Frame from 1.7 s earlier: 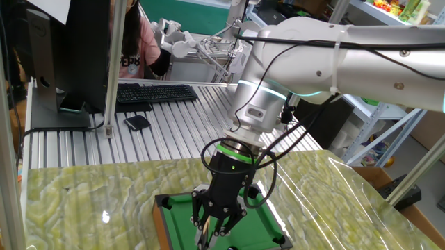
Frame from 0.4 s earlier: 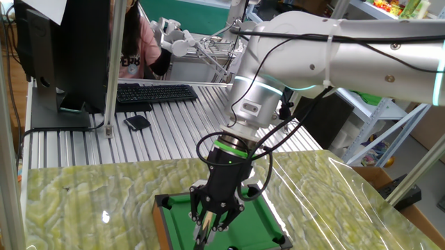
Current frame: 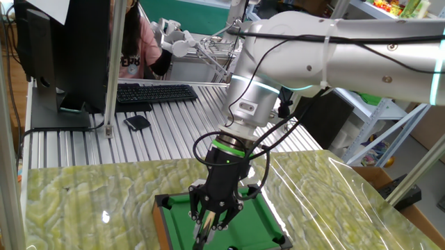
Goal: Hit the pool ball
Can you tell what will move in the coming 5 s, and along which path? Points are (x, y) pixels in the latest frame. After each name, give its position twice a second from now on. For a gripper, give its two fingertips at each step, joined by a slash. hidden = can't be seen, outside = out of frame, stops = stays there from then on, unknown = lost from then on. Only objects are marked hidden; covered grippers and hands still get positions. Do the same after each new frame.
wooden pool cue with black handle: (210, 215) (212, 215) (216, 209) (216, 205) (216, 202) (215, 203) (212, 205) (207, 208) (203, 211) stops
gripper: (195, 239)/(202, 242) (196, 238)/(203, 240) (199, 234)/(206, 237) (202, 230)/(209, 233) (208, 225)/(215, 227) (210, 224)/(217, 226) (206, 225)/(213, 226) (202, 229)/(209, 230) (198, 232)/(205, 233) (199, 233)/(206, 234) (198, 236)/(204, 237)

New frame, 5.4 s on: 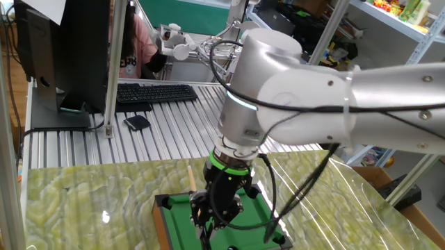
wooden pool cue with black handle: (197, 212) (197, 209) (196, 207) (195, 208) (196, 210) (196, 212) (196, 212) (193, 214) (189, 217) stops
gripper: (197, 237)/(204, 237) (197, 237)/(203, 237) (195, 240)/(202, 240) (196, 243)/(203, 243) (195, 245)/(202, 245) (195, 245)/(201, 245) (197, 245)/(203, 245) (195, 245)/(203, 245) (195, 240)/(203, 241) (203, 227)/(203, 227) (207, 188)/(207, 188)

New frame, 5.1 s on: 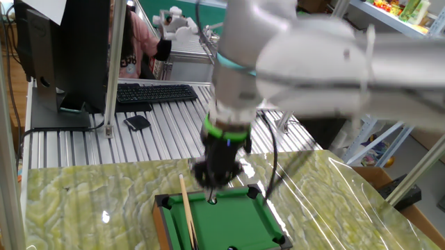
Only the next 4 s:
gripper: (206, 196)/(206, 196) (217, 174)/(217, 174) (237, 174)/(237, 174) (250, 181)/(250, 181) (261, 187)/(261, 187) (262, 194)/(262, 194) stops

